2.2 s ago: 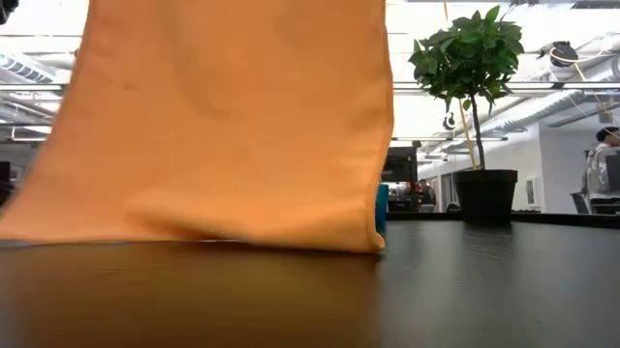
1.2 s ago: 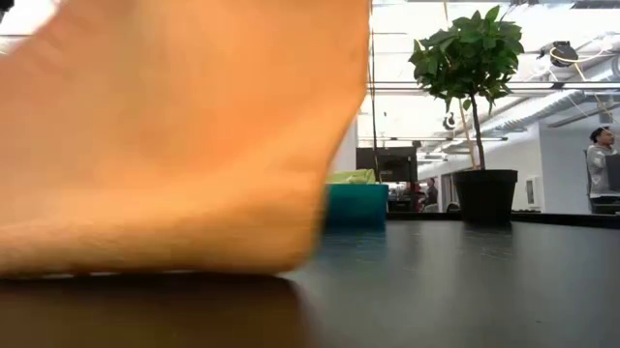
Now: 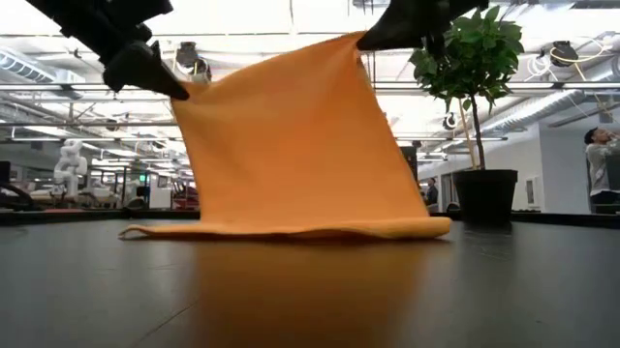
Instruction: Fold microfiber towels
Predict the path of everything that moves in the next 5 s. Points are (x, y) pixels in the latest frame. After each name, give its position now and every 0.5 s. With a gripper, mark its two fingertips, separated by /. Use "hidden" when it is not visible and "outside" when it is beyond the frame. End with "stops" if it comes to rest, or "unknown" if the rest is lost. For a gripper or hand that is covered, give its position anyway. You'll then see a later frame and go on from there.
orange microfiber towel: (291, 154) (289, 175) (290, 179) (294, 186) (299, 206) (315, 223) (315, 223) (315, 223) (317, 224) (319, 226) (310, 229)
left gripper: (185, 99)/(188, 95) (181, 142)/(184, 138) (194, 130)/(197, 126) (183, 159)/(186, 154) (167, 190)/(174, 185) (157, 177)/(175, 170) (200, 111)/(205, 107) (225, 104)/(228, 99) (213, 176)/(217, 171) (189, 221)/(197, 216) (167, 181)/(174, 176)
right gripper: (358, 47)/(360, 43) (382, 107)/(384, 103) (383, 118)/(385, 113) (397, 138)/(399, 133) (427, 176)/(430, 171) (438, 172)/(443, 167) (418, 188)/(422, 184) (415, 196)/(420, 192) (425, 203)/(431, 199) (418, 210)/(424, 206) (400, 146)/(406, 134)

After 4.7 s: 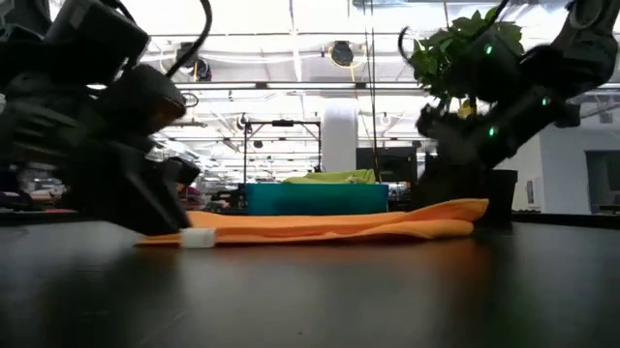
orange microfiber towel: (318, 227) (304, 230) (310, 232) (316, 233) (359, 228) (380, 230) (378, 233) (376, 235) (368, 237) (357, 240) (349, 242)
left gripper: (178, 234)/(189, 229) (159, 146)/(164, 140) (163, 187)/(170, 180) (167, 228)/(177, 220) (144, 198)/(162, 191) (113, 149)/(142, 143) (196, 163)/(209, 154) (213, 220)/(219, 209) (183, 220)/(196, 207) (148, 205)/(169, 189) (126, 194)/(157, 174)
right gripper: (409, 211)/(415, 207) (394, 103)/(401, 85) (422, 171)/(423, 157) (449, 238)/(445, 229) (469, 202)/(465, 195) (444, 119)/(440, 112) (463, 176)/(450, 131) (516, 241)/(508, 223) (508, 226)/(502, 217) (483, 193)/(479, 185) (459, 174)/(455, 167)

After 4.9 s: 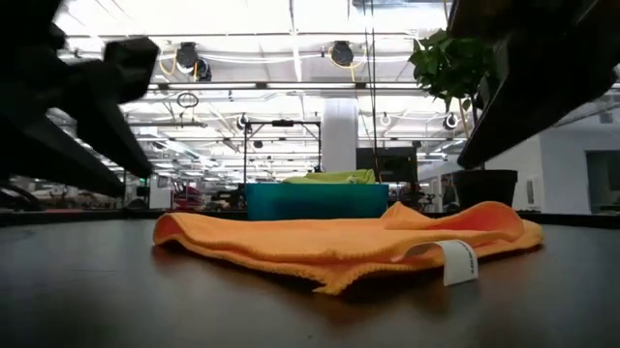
orange microfiber towel: (349, 242) (349, 242) (369, 241) (411, 240) (411, 240) (411, 240) (410, 239) (409, 238) (407, 238) (404, 238) (400, 238)
left gripper: (120, 192)/(148, 175) (150, 201)/(191, 173) (170, 219)/(217, 186) (174, 246)/(219, 215) (174, 236)/(227, 199) (289, 189)/(294, 183) (293, 206)/(299, 201) (298, 224)/(303, 220) (280, 224)/(289, 218) (228, 196)/(246, 187) (176, 168)/(202, 155)
right gripper: (464, 166)/(460, 159) (440, 203)/(435, 196) (451, 222)/(445, 216) (503, 210)/(498, 204) (449, 175)/(444, 170) (413, 184)/(409, 179) (481, 196)/(477, 191) (550, 209)/(545, 203) (569, 193)/(563, 187) (513, 135)/(506, 129) (458, 76)/(449, 70)

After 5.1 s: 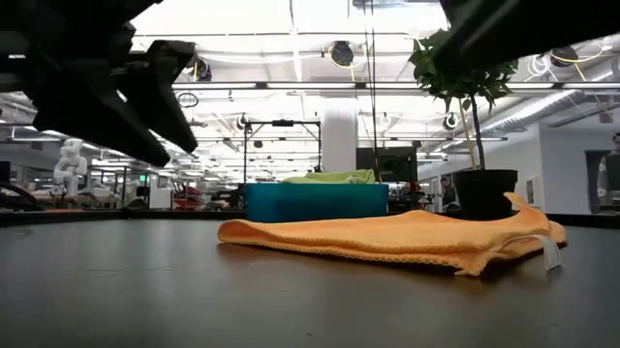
orange microfiber towel: (399, 238) (397, 239) (395, 239) (394, 232) (402, 200) (399, 180) (397, 169) (396, 162) (394, 164) (339, 179) (286, 170)
left gripper: (166, 162)/(194, 149) (169, 160)/(196, 147) (172, 157)/(199, 146) (185, 155)/(210, 143) (208, 191)/(231, 166) (221, 224)/(243, 192) (236, 230)/(257, 196) (237, 237)/(248, 203) (240, 221)/(242, 209) (218, 156)/(221, 151) (121, 153)/(127, 145)
right gripper: (447, 65)/(438, 58) (459, 145)/(440, 127) (472, 225)/(442, 196) (469, 252)/(450, 225) (432, 165)/(430, 151) (413, 115)/(415, 105) (404, 88)/(406, 79) (400, 73)/(401, 66) (400, 76)/(401, 68) (366, 117)/(367, 110) (364, 109)/(365, 101)

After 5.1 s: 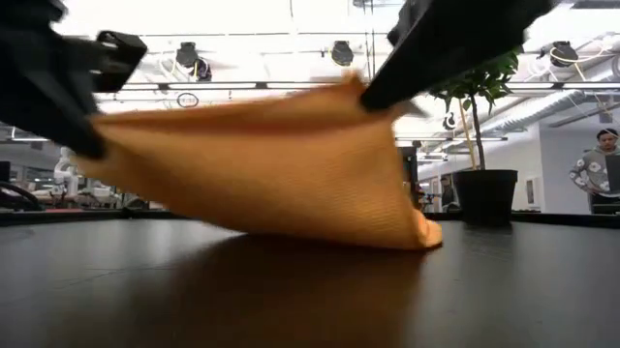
orange microfiber towel: (276, 166) (308, 191) (334, 207) (334, 189) (329, 184) (325, 106) (232, 92) (222, 154) (281, 174) (286, 181) (284, 183)
left gripper: (98, 156)/(105, 147) (163, 170)/(169, 162) (218, 177)/(222, 170) (228, 156)/(232, 150) (227, 154)/(231, 148) outside outside outside (218, 114)/(222, 110) (207, 144)/(211, 139) (195, 146)/(198, 142)
right gripper: (365, 104)/(366, 97) (412, 151)/(411, 143) (445, 179)/(442, 171) (420, 130)/(421, 124) (402, 123)/(402, 116) outside outside outside (359, 99)/(361, 94) (361, 109)/(362, 103) (362, 121)/(363, 115)

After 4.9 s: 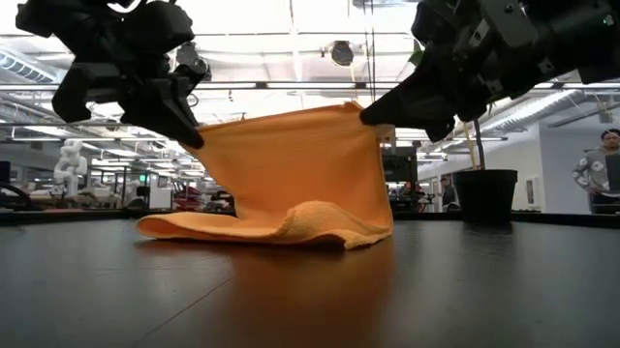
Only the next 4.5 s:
orange microfiber towel: (285, 183) (281, 184) (277, 188) (266, 202) (271, 217) (269, 222) stops
left gripper: (198, 147)/(201, 142) (182, 144)/(186, 139) (161, 173)/(165, 167) (146, 182)/(151, 175) (129, 185)/(153, 180) (120, 104)/(158, 109) (123, 127)/(159, 131) (126, 150)/(159, 153) (130, 168)/(161, 171) (134, 168)/(163, 171)
right gripper: (362, 120)/(363, 114) (360, 126)/(361, 120) (346, 119)/(346, 113) (334, 176)/(334, 170) (348, 187)/(348, 179) (346, 80)/(353, 56) (345, 109)/(348, 87) (344, 137)/(343, 119) (342, 170)/(336, 155) (339, 194)/(336, 187)

